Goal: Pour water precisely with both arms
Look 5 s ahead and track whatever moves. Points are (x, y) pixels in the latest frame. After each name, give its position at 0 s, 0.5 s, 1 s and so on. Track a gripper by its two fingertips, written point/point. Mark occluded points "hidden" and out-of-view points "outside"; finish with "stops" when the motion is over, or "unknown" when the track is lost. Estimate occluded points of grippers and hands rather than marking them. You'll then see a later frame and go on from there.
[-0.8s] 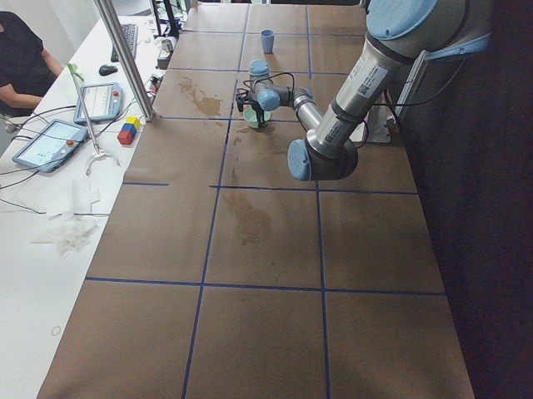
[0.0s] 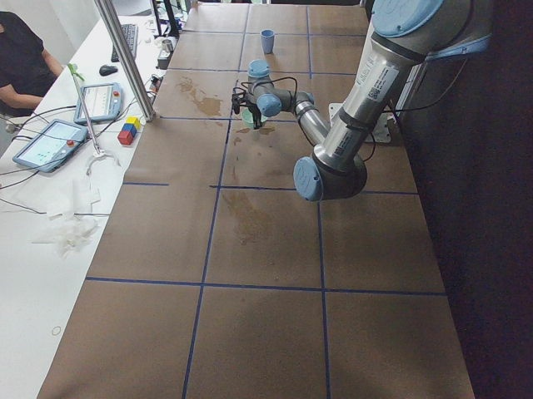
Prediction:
light green bowl: (254, 119) (249, 127) (244, 136) hidden hidden hidden hidden hidden hidden hidden hidden
robot's left gripper: (257, 129)/(257, 129) (250, 135)/(250, 135) (245, 149)/(245, 148) (244, 168)/(244, 167) (246, 195)/(246, 194) (245, 220)/(245, 219) (248, 233)/(248, 232) (249, 238)/(249, 237) (245, 244)/(247, 234) (219, 249)/(225, 225) (203, 261)/(210, 234)

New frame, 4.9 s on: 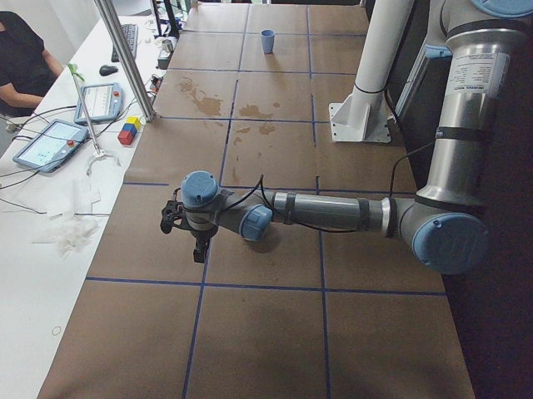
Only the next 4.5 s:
robot's left gripper: (204, 258)/(210, 231) (209, 283)/(216, 254) (217, 289)/(224, 258) (226, 285)/(231, 254) (244, 289)/(248, 258) (254, 293)/(257, 262) (257, 292)/(260, 261) (264, 292)/(265, 261) (265, 292)/(267, 261) (262, 289)/(265, 258)

